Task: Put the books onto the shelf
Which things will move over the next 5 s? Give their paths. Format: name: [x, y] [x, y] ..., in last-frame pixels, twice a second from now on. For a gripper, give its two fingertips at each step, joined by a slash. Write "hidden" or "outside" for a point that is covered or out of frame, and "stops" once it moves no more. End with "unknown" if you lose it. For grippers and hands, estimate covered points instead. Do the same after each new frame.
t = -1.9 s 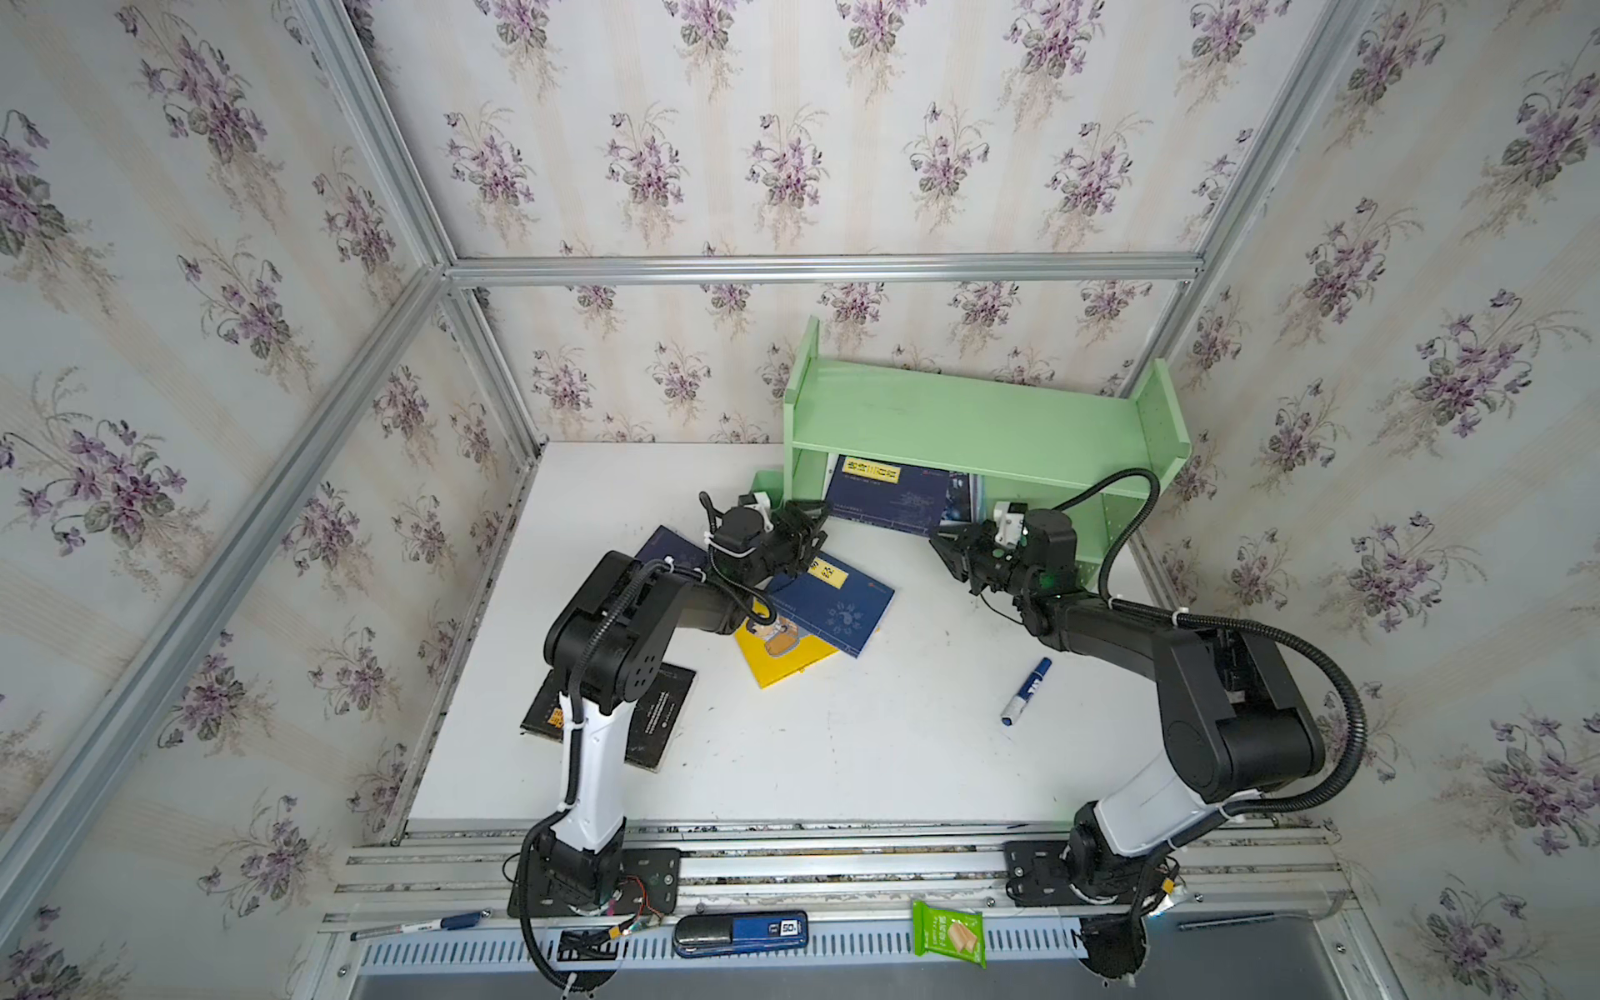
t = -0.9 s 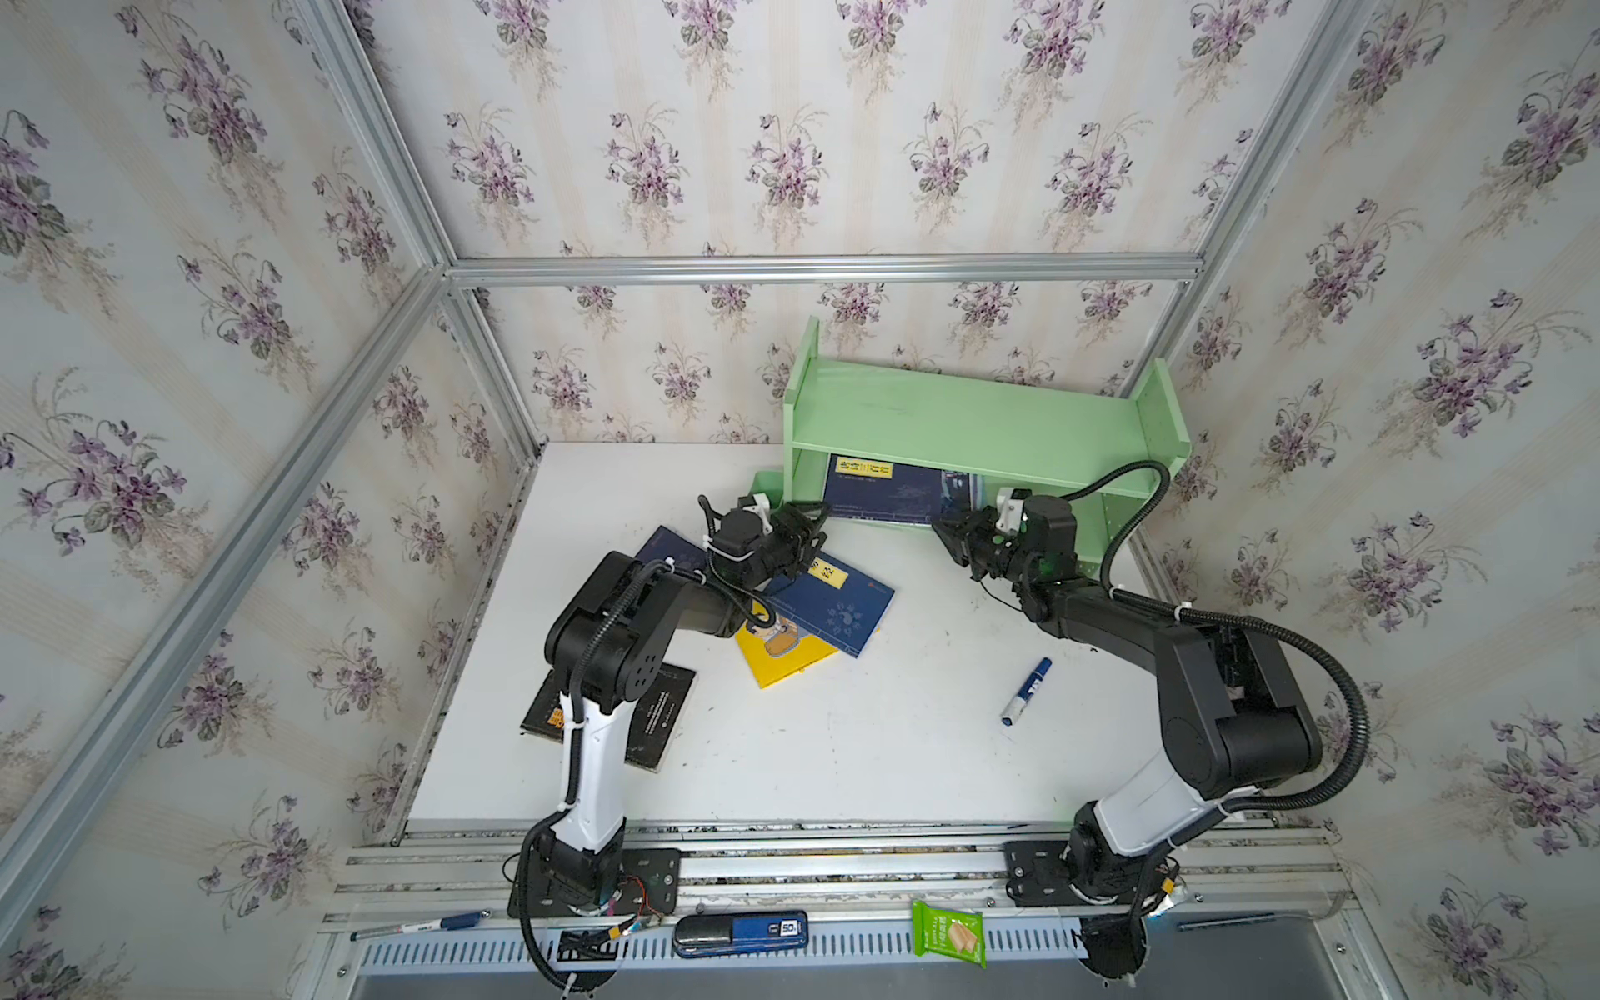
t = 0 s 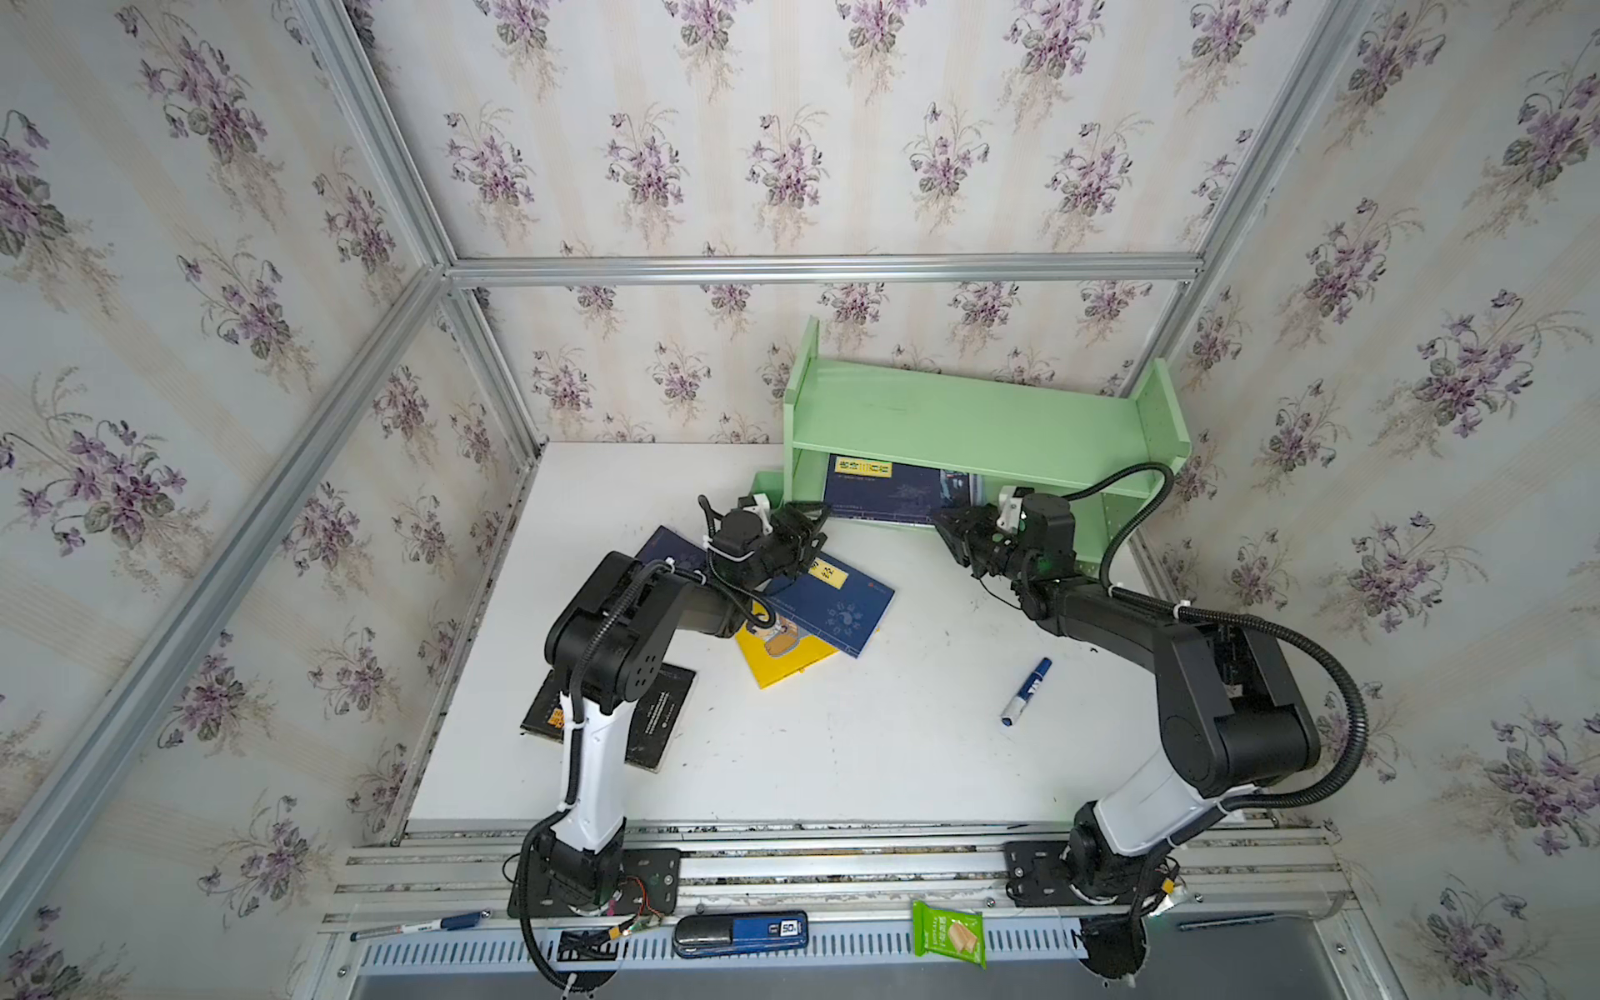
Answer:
robot's left gripper: [826, 537]/[832, 509] [826, 537]/[832, 509] [826, 537]/[833, 510] [826, 538]/[833, 509] [827, 543]/[834, 510] [821, 556]/[829, 521] [814, 569]/[822, 533] [791, 580]/[802, 546] [747, 596]/[776, 568] [745, 598]/[778, 577] [760, 602]/[793, 583]
robot's right gripper: [935, 512]/[938, 524] [939, 512]/[941, 522] [937, 514]/[939, 522] [941, 510]/[944, 521] [962, 508]/[969, 525] [985, 520]/[1000, 537] [982, 524]/[996, 539] [984, 547]/[997, 561] [933, 608]/[952, 626] [874, 626]/[892, 643] [857, 624]/[870, 640]

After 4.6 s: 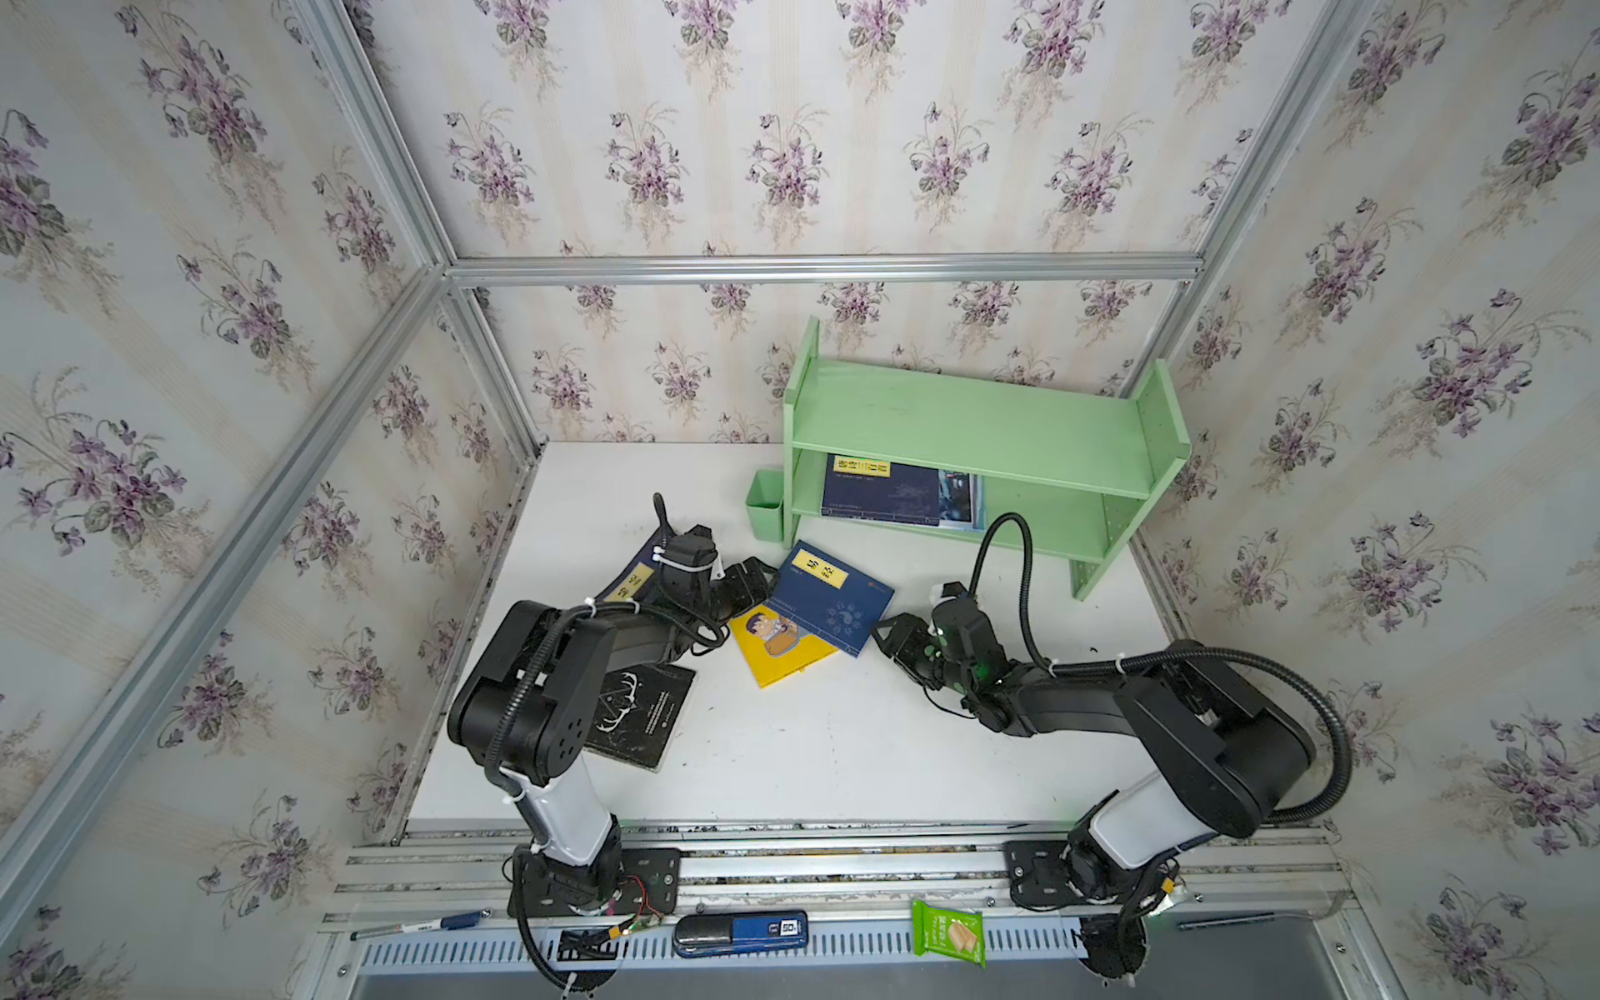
blue book with yellow label: [828, 597] [830, 597] [829, 595] [828, 594] [827, 589] [825, 584] [802, 575] [776, 569] [727, 565] [669, 569] [661, 581]
robot's left gripper: [747, 597]/[780, 577] [761, 602]/[794, 584] [765, 603]/[797, 585] [767, 602]/[799, 584] [749, 604]/[781, 583] [739, 587]/[768, 565] [736, 618]/[763, 595] [744, 619]/[752, 602] [698, 581]/[698, 576] [644, 601]/[640, 582] [625, 599]/[627, 559]
robot's right gripper: [871, 628]/[889, 645] [856, 623]/[868, 638] [860, 622]/[865, 629] [852, 624]/[857, 631] [870, 611]/[873, 615] [863, 608]/[867, 611] [849, 598]/[853, 601] [813, 595]/[816, 599] [799, 597]/[810, 610] [827, 605]/[846, 619] [836, 614]/[858, 629]

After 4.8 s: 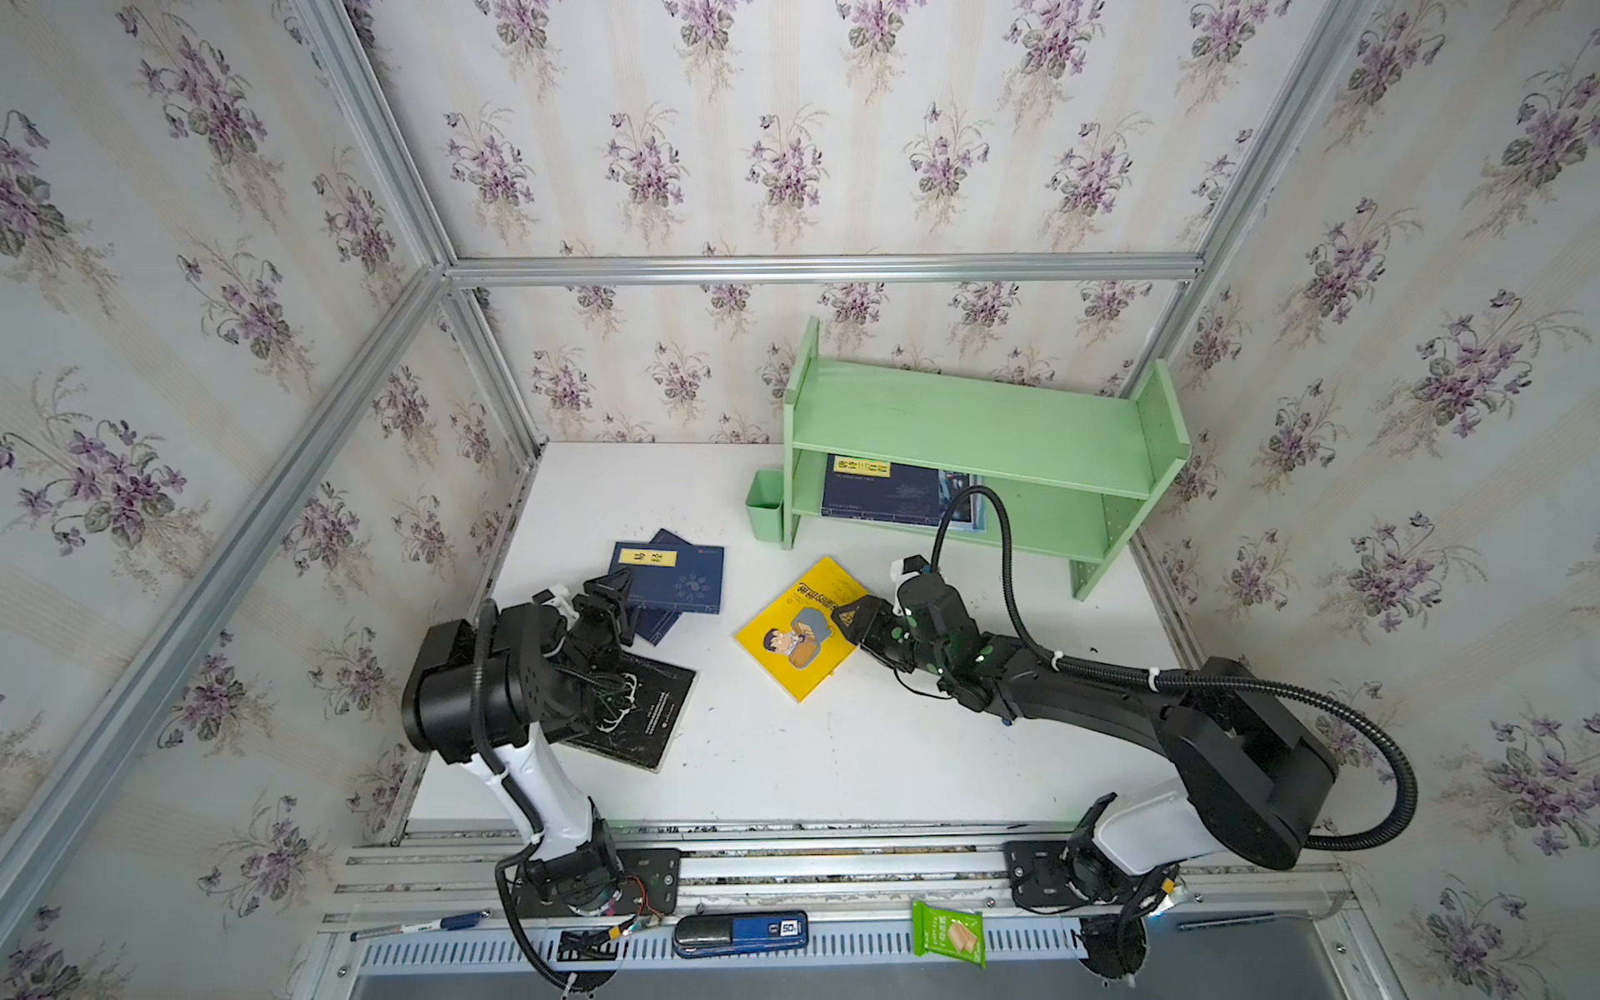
yellow illustrated book: [812, 627] [812, 627] [812, 626] [812, 624] [809, 622] [808, 620] [808, 618] [814, 607] [821, 609] [827, 614] [848, 602]
robot's left gripper: [639, 600]/[634, 570] [605, 614]/[621, 565] [671, 595]/[708, 565] [727, 600]/[773, 583] [764, 603]/[809, 588] [777, 593]/[819, 578] [784, 584]/[822, 568] [785, 600]/[822, 581] [796, 613]/[830, 592] [799, 614]/[832, 592] [779, 595]/[812, 576]
robot's right gripper: [834, 613]/[854, 627] [842, 619]/[864, 634] [850, 632]/[873, 649] [846, 640]/[876, 667] [826, 627]/[852, 656] [816, 623]/[837, 649] [814, 622]/[833, 648] [818, 590]/[829, 612] [814, 599]/[828, 623] [835, 615]/[844, 626] [861, 606]/[869, 613]

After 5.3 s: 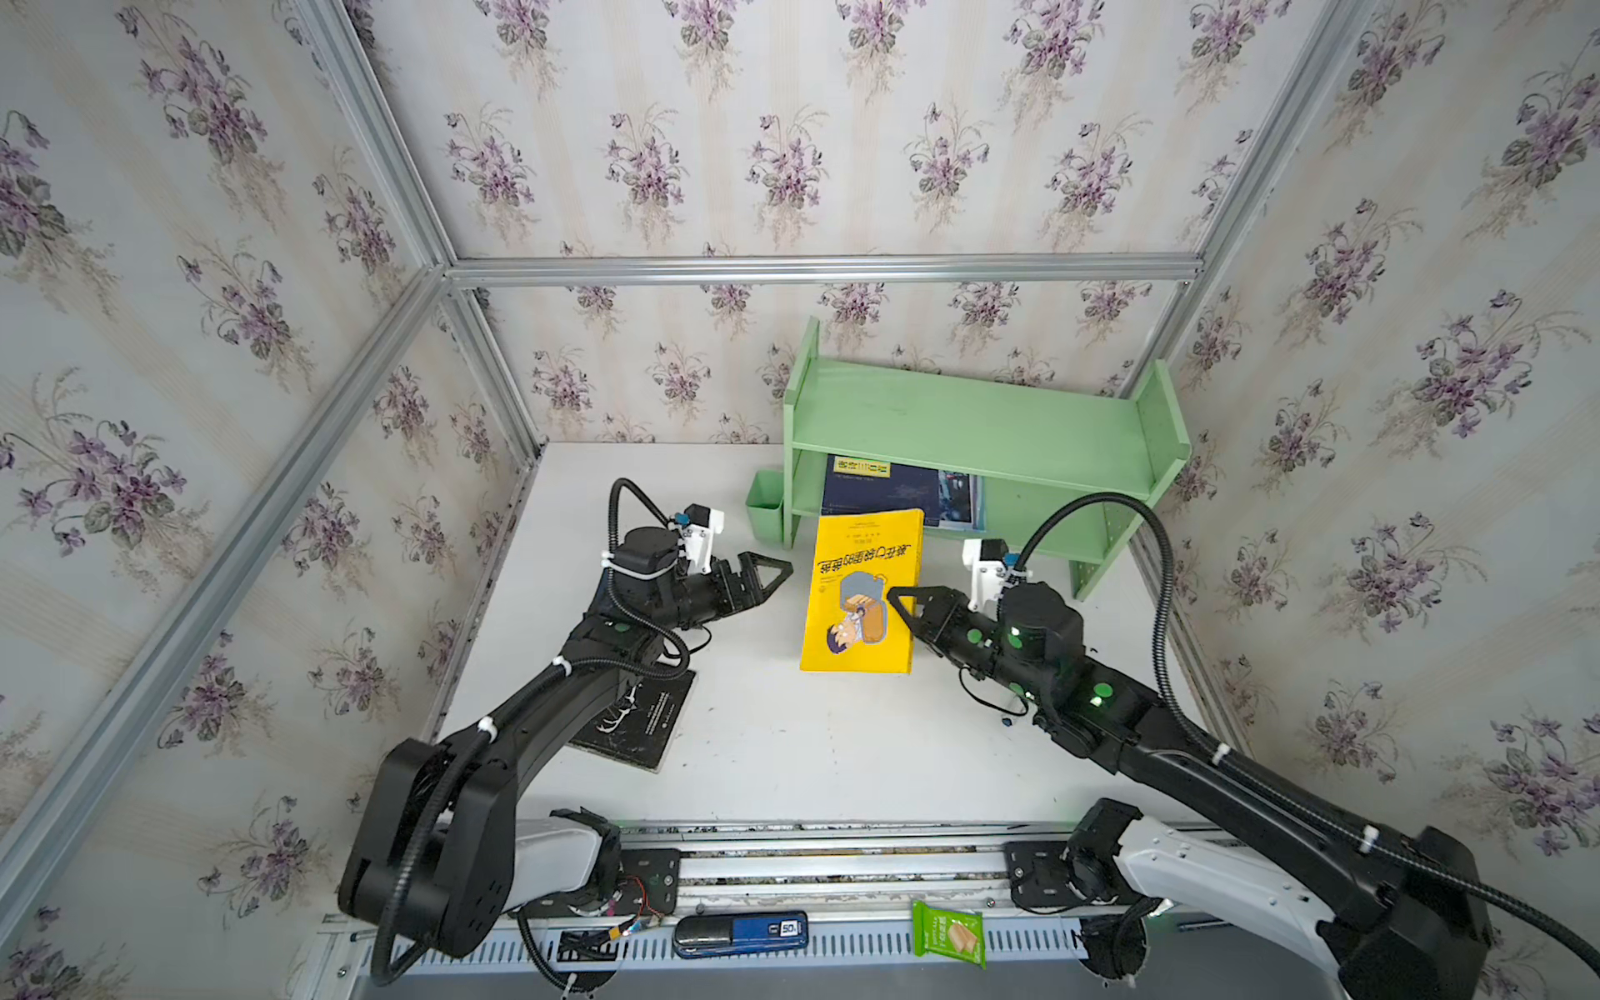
yellow illustrated book: [863, 592] [896, 535] [928, 482] [951, 449] [953, 442] [945, 462] [925, 490] [923, 493] [928, 490] [953, 451] [959, 439]
robot's left gripper: [756, 583]/[790, 569] [795, 581]/[821, 573] [858, 549]/[877, 534] [898, 527]/[906, 498] [916, 492]/[916, 483] [907, 497]/[908, 493] [866, 526]/[867, 523] [860, 532]/[861, 531] [826, 496]/[843, 479] [824, 511]/[845, 487] [881, 494]/[892, 468]
robot's right gripper: [891, 590]/[897, 595] [947, 507]/[952, 513] [956, 476]/[961, 483] [983, 448]/[985, 456] [988, 442]/[988, 451] [996, 422]/[997, 451] [978, 459]/[975, 475] [973, 470]/[972, 476] [984, 470]/[983, 476] [1015, 445]/[1012, 453] [1016, 438]/[1013, 445]

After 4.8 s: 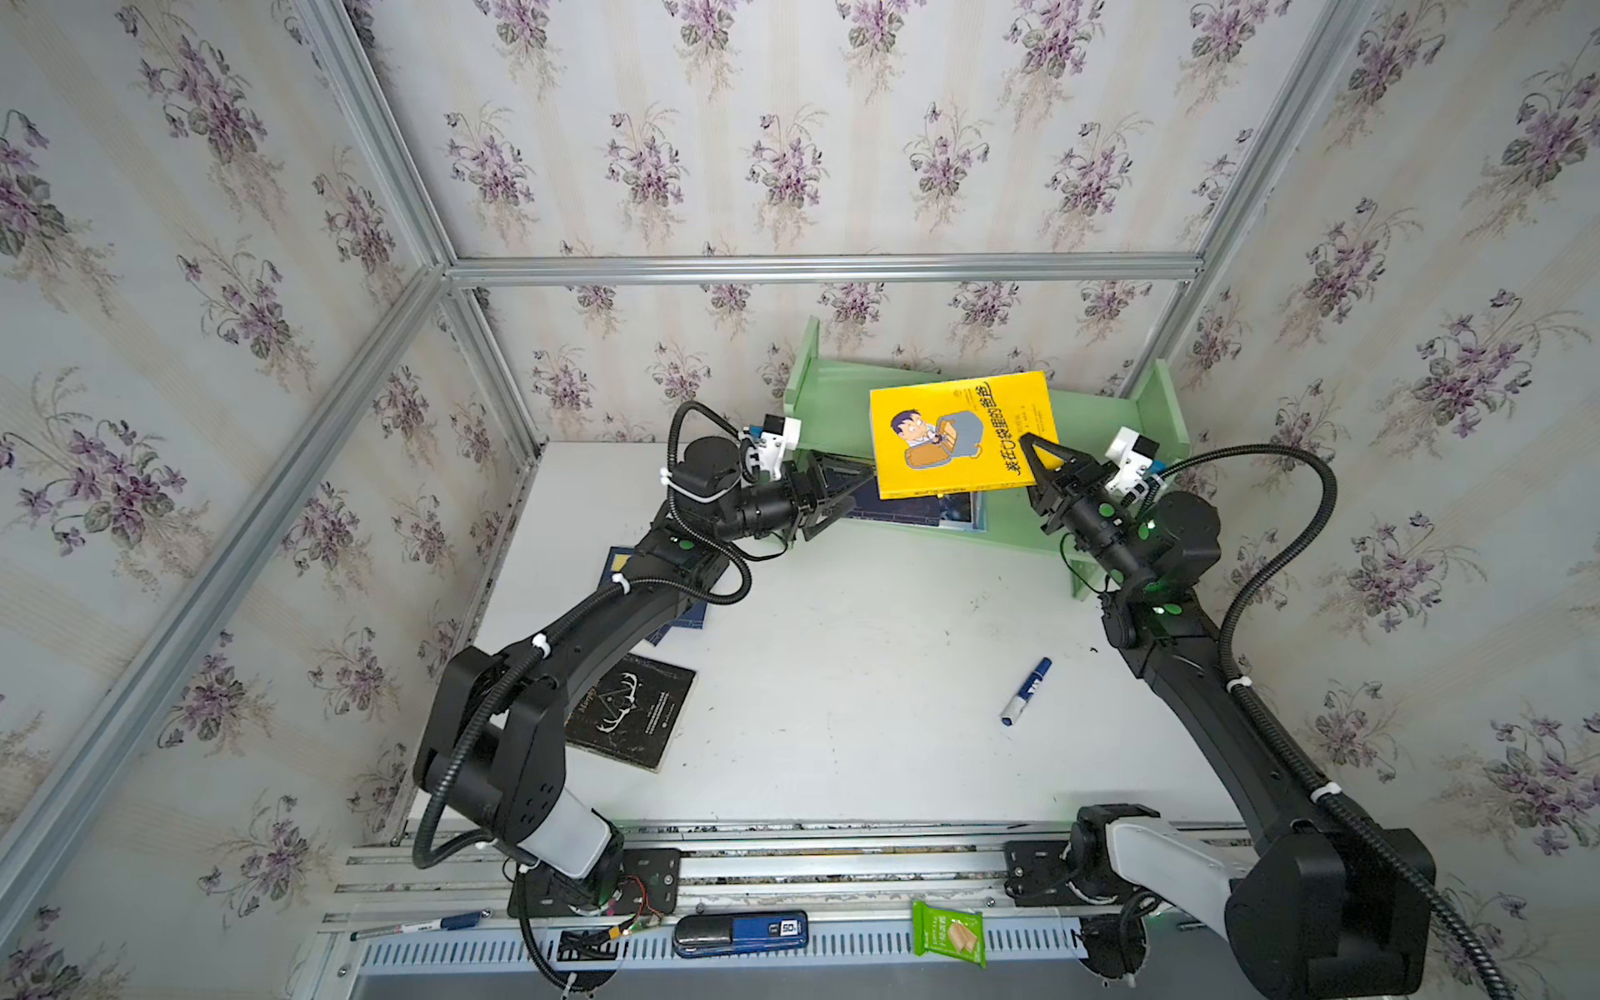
yellow illustrated book: [965, 437] [950, 440] [927, 435] [914, 433] [908, 435] [904, 422] [901, 410] [891, 403] stops
robot's left gripper: [856, 500]/[872, 472] [892, 481]/[897, 469] [876, 463]/[878, 458] [856, 465]/[857, 461] [853, 465]/[855, 461] [828, 454]/[835, 439] [765, 456]/[783, 437] [750, 471]/[779, 451] [752, 469]/[783, 446] [763, 453]/[798, 429] [775, 451]/[810, 425]
robot's right gripper: [1023, 437]/[1020, 444] [1005, 439]/[1003, 446] [985, 428]/[981, 449] [963, 458]/[962, 475] [967, 467]/[967, 472] [983, 445]/[983, 452] [951, 418]/[953, 424] [935, 421]/[938, 427] stops

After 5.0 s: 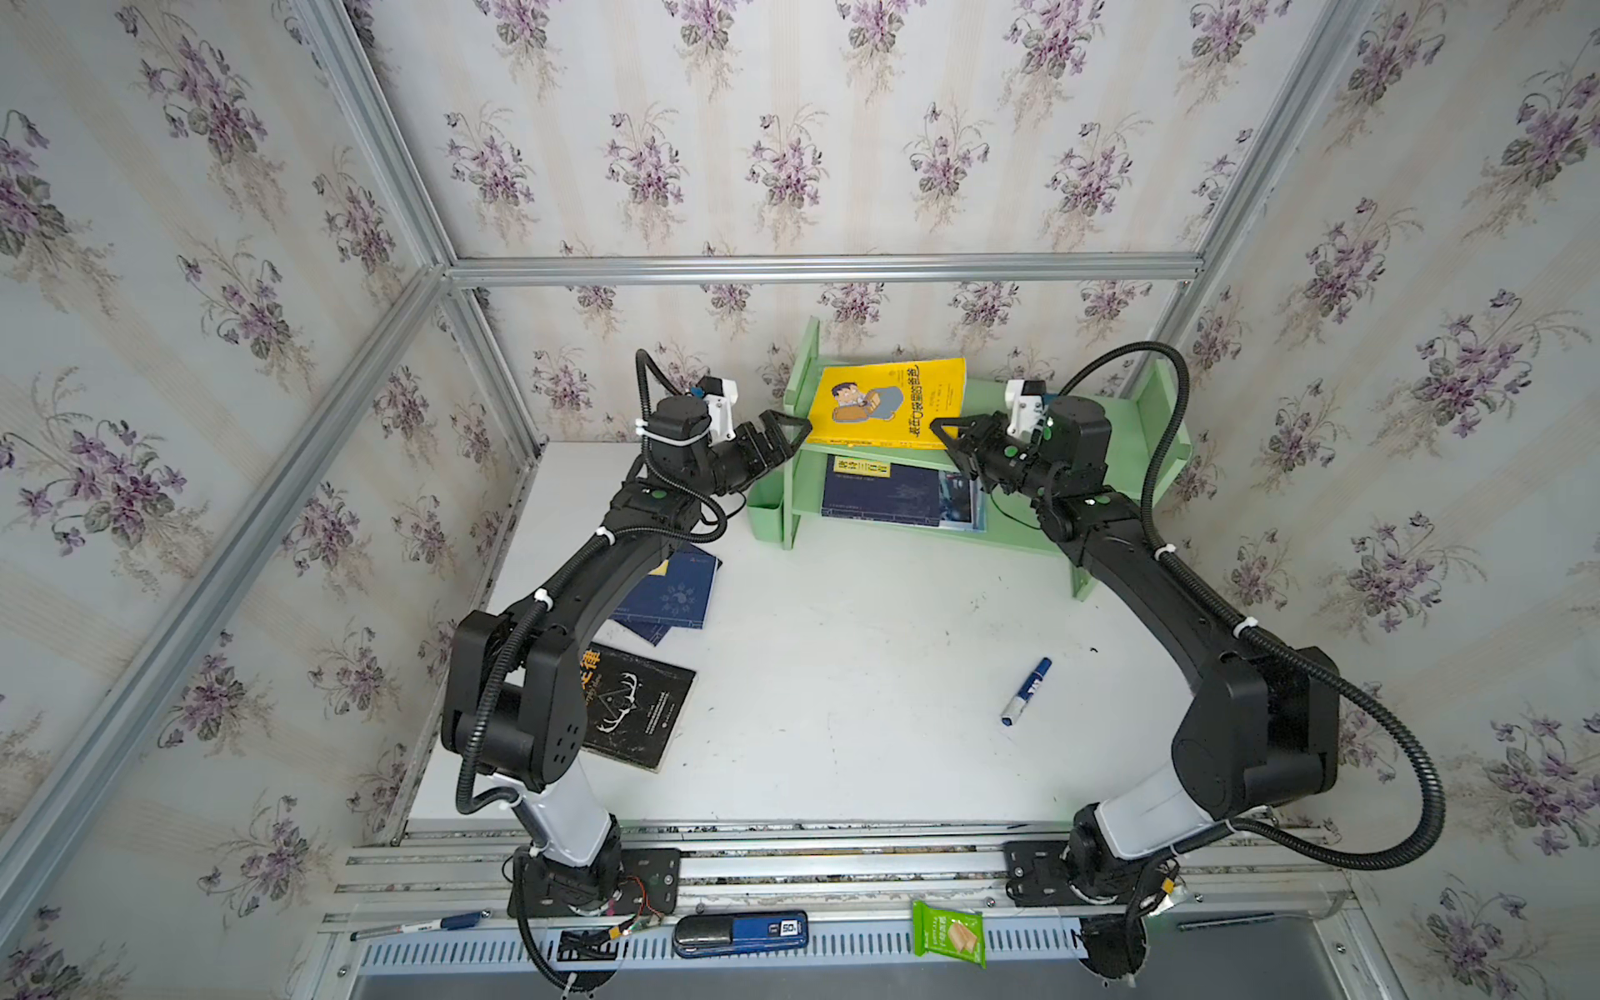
robot's left gripper: [775, 451]/[810, 425] [775, 446]/[810, 418] [786, 445]/[822, 418] [786, 451]/[823, 424] [784, 454]/[821, 427] [783, 455]/[820, 428] [786, 456]/[822, 428] [785, 457]/[822, 430] [784, 459]/[821, 431] [779, 445]/[819, 422] [680, 524]/[728, 503]
robot's right gripper: [935, 424]/[937, 431] [935, 424]/[938, 431] [934, 426]/[936, 433] [934, 426]/[936, 433] [939, 437]/[946, 450] [956, 435]/[968, 447] [953, 439]/[961, 446] [951, 434]/[958, 440] [948, 429]/[955, 436] [957, 415]/[972, 429] [970, 431]/[993, 444]

